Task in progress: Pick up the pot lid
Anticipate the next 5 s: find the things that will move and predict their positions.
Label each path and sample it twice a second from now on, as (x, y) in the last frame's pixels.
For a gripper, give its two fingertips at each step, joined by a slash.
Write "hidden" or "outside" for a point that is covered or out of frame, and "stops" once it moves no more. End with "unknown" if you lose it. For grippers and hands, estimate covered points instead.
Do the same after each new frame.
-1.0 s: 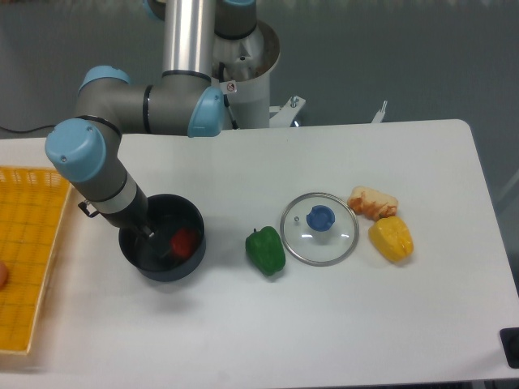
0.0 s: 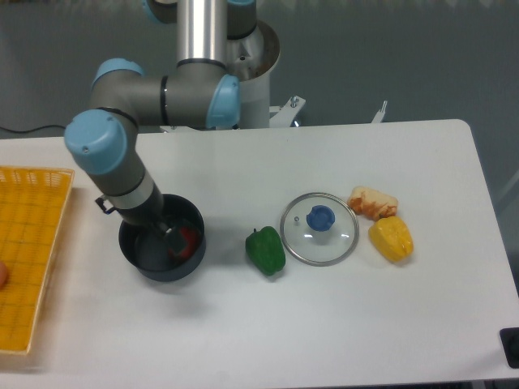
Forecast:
gripper: (182, 246)/(154, 221) (228, 251)/(204, 220) (289, 243)/(266, 210) (318, 229)/(292, 199) (329, 226)/(299, 200) (342, 234)/(313, 205) (341, 234)/(313, 205) (337, 235)/(310, 207) (336, 234)/(312, 208) (332, 232)/(315, 213) (330, 230)/(316, 216)

